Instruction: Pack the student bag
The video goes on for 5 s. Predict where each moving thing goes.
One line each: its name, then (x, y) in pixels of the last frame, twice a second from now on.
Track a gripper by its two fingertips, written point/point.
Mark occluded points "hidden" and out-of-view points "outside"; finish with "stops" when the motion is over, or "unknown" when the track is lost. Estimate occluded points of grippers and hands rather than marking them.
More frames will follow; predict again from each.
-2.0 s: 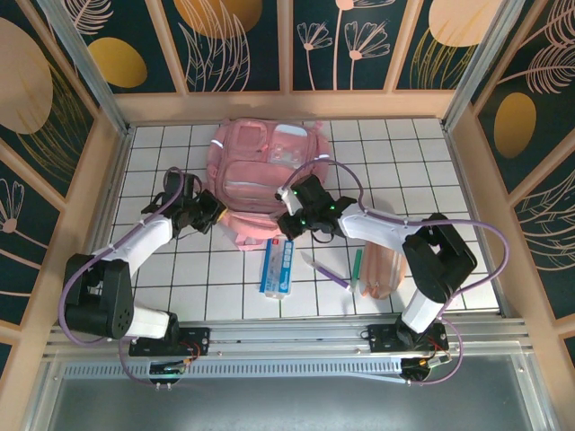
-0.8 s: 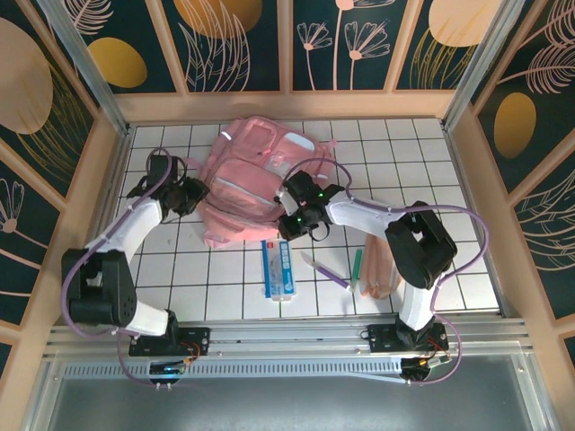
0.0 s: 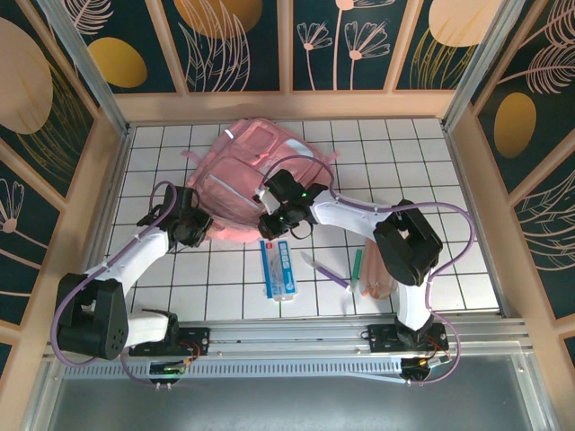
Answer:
pink backpack: (254, 180) (255, 179) (255, 178) (258, 179) (262, 182) (265, 183) (269, 185) stops
robot's left gripper: (206, 228)/(208, 224) (204, 225)/(204, 225) (202, 229)/(202, 229) (206, 231)/(206, 230) (202, 236)/(209, 230) (203, 227)/(211, 222) (234, 235)/(242, 233) (237, 235)/(247, 231) (222, 188)/(238, 182) (215, 199)/(231, 194) (220, 203)/(232, 199)
robot's right gripper: (262, 233)/(263, 233) (282, 231)/(282, 231) (304, 221)/(304, 221) (309, 212)/(309, 212) (323, 173)/(333, 173) (349, 168)/(370, 175) (345, 178)/(365, 179) (328, 182)/(335, 166) (319, 188)/(322, 173) (320, 187)/(321, 179) (320, 180)/(320, 180)

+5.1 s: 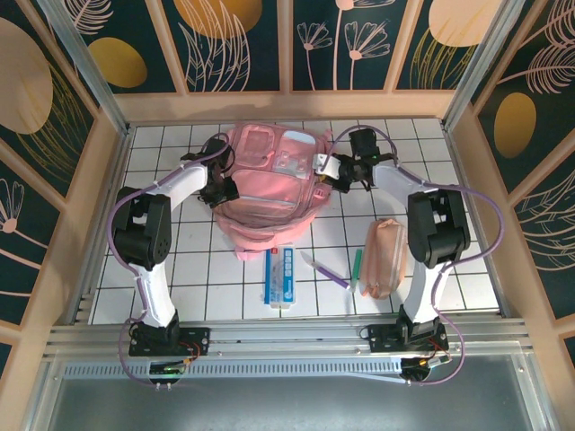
pink backpack: (271, 187) (274, 185) (279, 183) (279, 183) (280, 183) (280, 183) (282, 183) stops
robot's left gripper: (221, 203)/(232, 199) (227, 205)/(237, 200) (234, 193)/(242, 191) (236, 187)/(245, 184) (239, 193)/(248, 190) (239, 195)/(253, 191) (247, 192)/(248, 192) (251, 185)/(252, 185) (255, 179)/(256, 179) (254, 177)/(254, 177) (250, 181)/(251, 180)
robot's right gripper: (321, 178)/(321, 178) (320, 183)/(323, 171) (323, 179)/(328, 168) (327, 175)/(333, 164) (328, 179)/(334, 168) (331, 181)/(335, 169) (329, 183)/(333, 172) (336, 182)/(337, 171) (333, 179)/(334, 170) (334, 178)/(334, 178) (337, 184)/(337, 183)

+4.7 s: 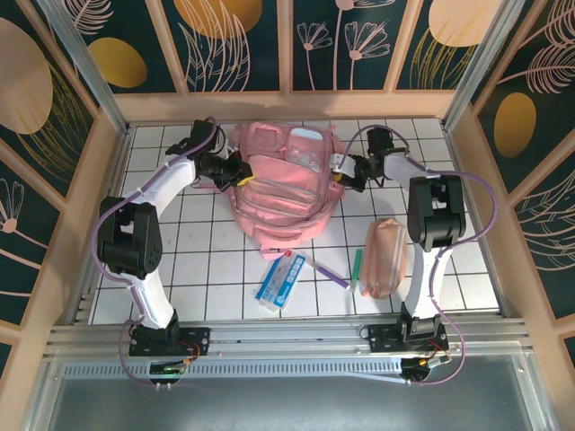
robot's right gripper: (336, 179)/(336, 179) (337, 184)/(338, 175) (332, 179)/(335, 169) (331, 187)/(332, 176) (328, 185)/(330, 175) (330, 181)/(331, 172) (325, 181)/(327, 171) (328, 183)/(329, 177) stops

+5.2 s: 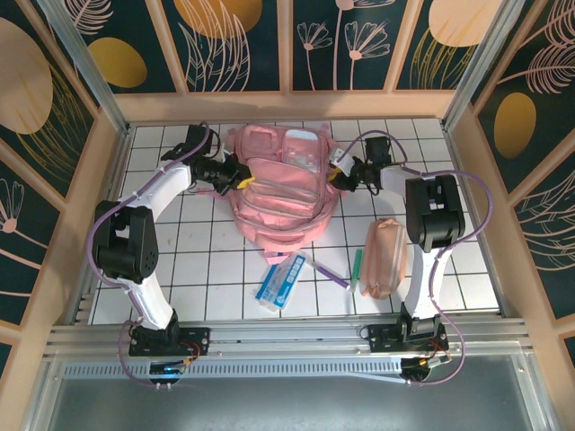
robot's right gripper: (329, 179)/(332, 172) (329, 177)/(331, 174) (329, 178)/(329, 178) (333, 187)/(333, 187) (341, 185)/(343, 178) (332, 179)/(335, 171) (326, 181)/(328, 175) (330, 177)/(330, 177) (336, 177)/(336, 177) (332, 201)/(332, 201) (325, 217)/(325, 216)

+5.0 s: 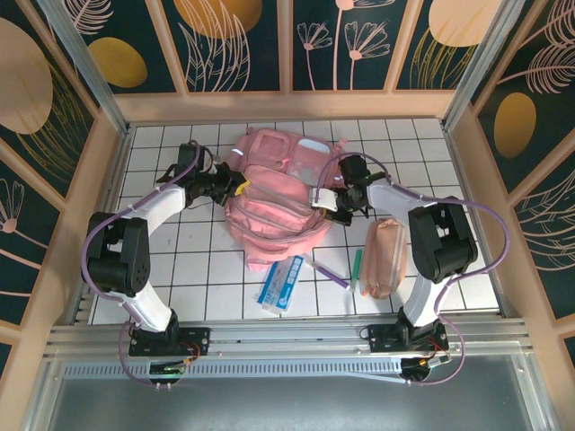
pink backpack: (282, 196) (278, 191) (278, 185) (278, 180) (279, 180) (284, 174) (293, 163) stops
robot's left gripper: (246, 184)/(246, 183) (245, 181)/(245, 181) (242, 170)/(242, 170) (243, 159)/(243, 159) (241, 159)/(241, 159) (237, 163)/(237, 163) (253, 175)/(253, 175) (274, 203)/(278, 199) (300, 203)/(310, 199) (294, 206)/(305, 203) (295, 205)/(306, 202)
robot's right gripper: (325, 216)/(325, 216) (318, 217)/(318, 217) (316, 199)/(316, 199) (305, 206)/(306, 206) (282, 224)/(282, 224) (281, 216)/(281, 216) (303, 191)/(304, 191) (298, 197)/(304, 199) (315, 184)/(324, 190) (317, 191)/(321, 196) (314, 194)/(315, 195)

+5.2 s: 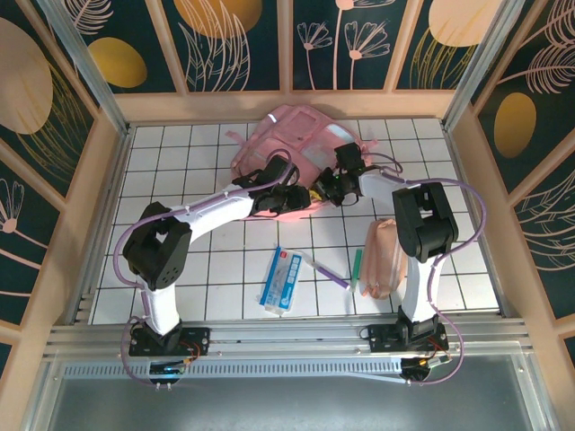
pink backpack: (294, 163) (289, 162) (288, 163) (288, 163) (288, 163) (288, 163) (289, 163) (292, 166) (296, 171) (300, 177) (302, 179)
robot's left gripper: (294, 204)/(306, 201) (282, 204)/(294, 202) (284, 195)/(295, 194) (285, 197)/(293, 196) (285, 197)/(287, 197) (282, 200)/(285, 200) (280, 200)/(280, 200) (245, 189)/(245, 189) (268, 198)/(268, 198) (272, 199)/(272, 199) (273, 199)/(273, 199)
robot's right gripper: (312, 193)/(312, 193) (306, 186)/(306, 186) (306, 186)/(306, 186) (306, 186)/(306, 186) (306, 185)/(306, 186) (306, 185)/(306, 185) (307, 185)/(307, 185) (318, 173)/(318, 173) (315, 188)/(321, 199) (307, 183)/(314, 199) (292, 204)/(295, 212)

